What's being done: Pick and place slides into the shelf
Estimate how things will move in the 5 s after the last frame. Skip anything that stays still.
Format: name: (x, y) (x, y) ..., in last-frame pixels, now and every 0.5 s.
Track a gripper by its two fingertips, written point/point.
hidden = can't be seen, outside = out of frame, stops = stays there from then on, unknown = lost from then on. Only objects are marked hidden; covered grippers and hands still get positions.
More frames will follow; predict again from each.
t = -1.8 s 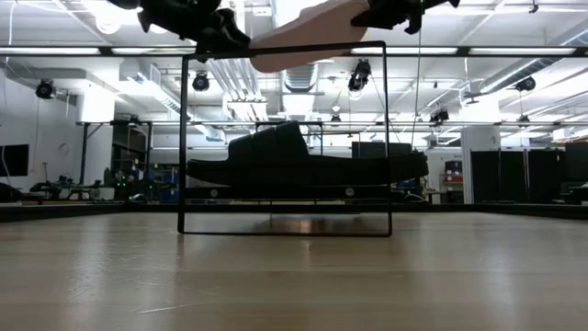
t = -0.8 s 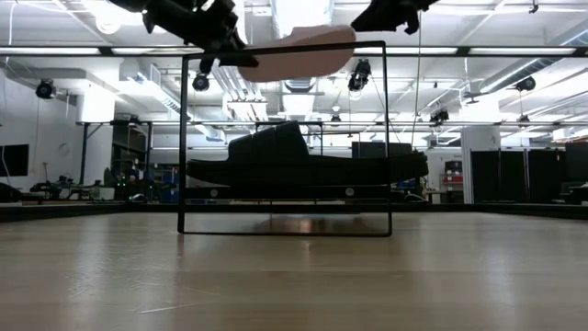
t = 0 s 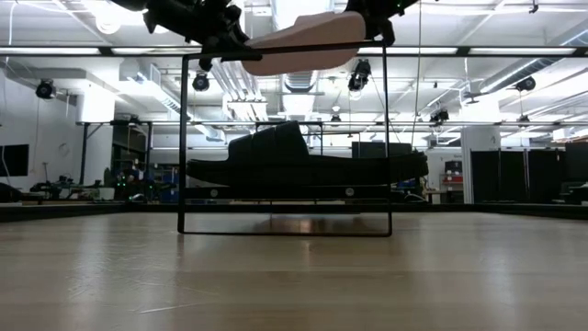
pink slide sandal: (305, 44) (303, 50) (308, 46) (305, 48) (297, 60) (298, 90) (308, 124) (317, 145) (327, 158) (330, 161) hidden
robot's left gripper: (259, 52)/(258, 54) (258, 55)/(258, 57) (262, 52)/(261, 54) (264, 57)/(263, 60) (255, 52)/(254, 54) (241, 60)/(237, 59) (232, 52)/(228, 51) stops
robot's right gripper: (334, 39)/(330, 32) (338, 22)/(333, 17) (333, 31)/(328, 26) (323, 35)/(323, 34) (322, 48)/(322, 48) (319, 68)/(319, 68) (324, 105)/(324, 105) (333, 127)/(333, 127) (342, 144)/(342, 144) (346, 149)/(343, 145) (357, 155)/(347, 145)

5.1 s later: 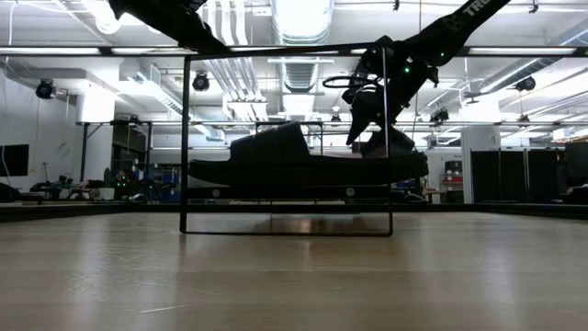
robot's left gripper: (230, 54)/(225, 51) (230, 54)/(226, 51) (235, 37)/(232, 32) (227, 4)/(227, 4) (186, 9)/(186, 9) (134, 1)/(134, 1) (134, 44)/(134, 44) (150, 91)/(150, 91) stops
robot's right gripper: (359, 155)/(350, 145) (351, 144)/(345, 134) (314, 62)/(315, 65) (322, 53)/(322, 54) (323, 58)/(323, 58) (325, 70)/(325, 71) (324, 79)/(324, 80) (324, 85)/(324, 85) (325, 71)/(325, 72) (376, 83)/(376, 83) (419, 92)/(419, 92)

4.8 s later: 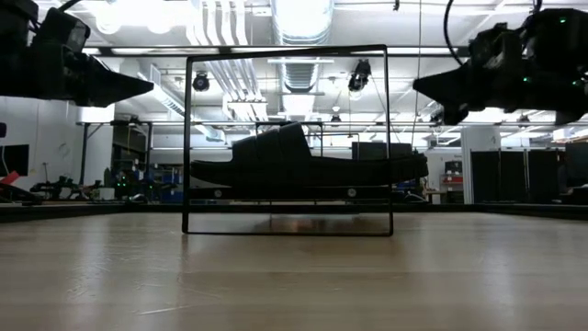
robot's left gripper: (151, 91)/(151, 91) (151, 87)/(151, 87) (149, 89)/(149, 89) (146, 93)/(146, 93) (138, 79)/(138, 79) (138, 87)/(138, 87) stops
robot's right gripper: (410, 86)/(410, 86) (440, 85)/(440, 85) (459, 77)/(459, 77) (466, 79)/(466, 79) (460, 83)/(460, 83) (460, 88)/(460, 88) stops

